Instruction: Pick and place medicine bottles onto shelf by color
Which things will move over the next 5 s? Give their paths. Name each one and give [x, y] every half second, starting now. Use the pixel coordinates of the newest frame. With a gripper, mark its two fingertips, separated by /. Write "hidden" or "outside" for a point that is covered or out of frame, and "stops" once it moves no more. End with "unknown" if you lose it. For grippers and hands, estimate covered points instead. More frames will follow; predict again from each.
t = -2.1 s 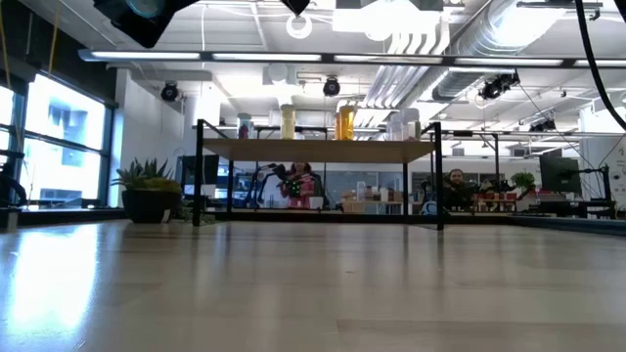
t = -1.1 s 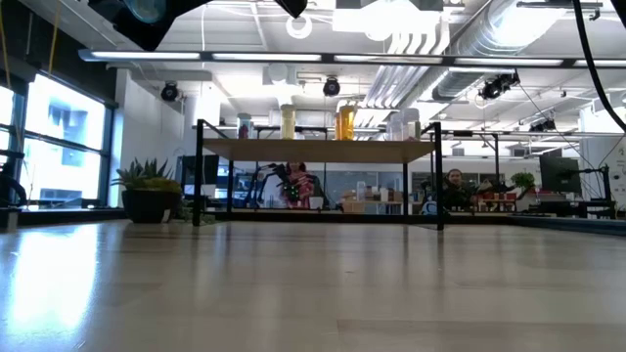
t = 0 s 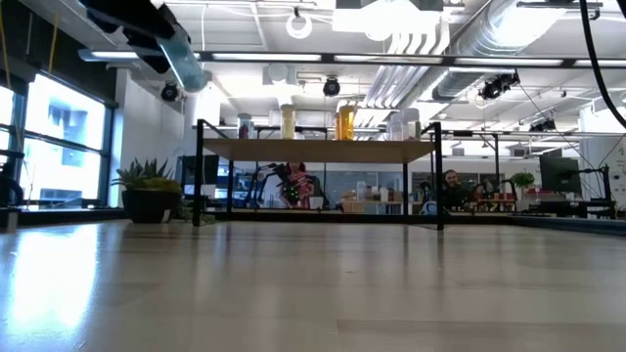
blue translucent medicine bottle: [181, 58] [204, 56] [217, 70] [230, 96] [237, 117] [237, 123] stops
robot's left gripper: [186, 51]/[173, 36] [220, 43]/[219, 37] [216, 64]/[218, 61] [230, 94]/[232, 91] [237, 109]/[240, 107] [236, 116]/[239, 114] [237, 116]/[240, 114] [238, 117]/[242, 114] [243, 99]/[247, 95] [241, 48]/[245, 42] [218, 47]/[219, 38]
robot's right gripper: outside [291, 24]/[307, 28] [336, 63]/[347, 60] [350, 45]/[358, 43] [357, 34]/[364, 33] [357, 34]/[364, 33] [357, 34]/[364, 33] [357, 34]/[364, 33] [357, 34]/[363, 33] [364, 28]/[370, 27] [406, 69]/[411, 69]

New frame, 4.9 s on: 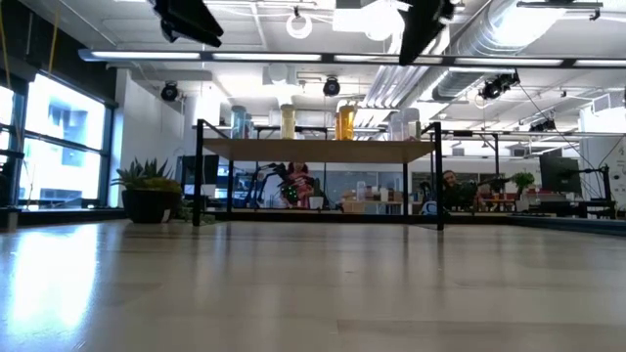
robot's left gripper: [222, 45]/[224, 35] [199, 70]/[198, 59] [187, 85]/[182, 71] [171, 89]/[165, 73] [160, 75]/[150, 59] [161, 86]/[146, 71] [164, 79]/[149, 63] stops
robot's right gripper: [401, 63]/[406, 61] [435, 85]/[443, 88] [449, 103]/[452, 113] [467, 101]/[467, 112] [485, 87]/[483, 100] [486, 98]/[479, 113] [493, 99]/[481, 113] stops

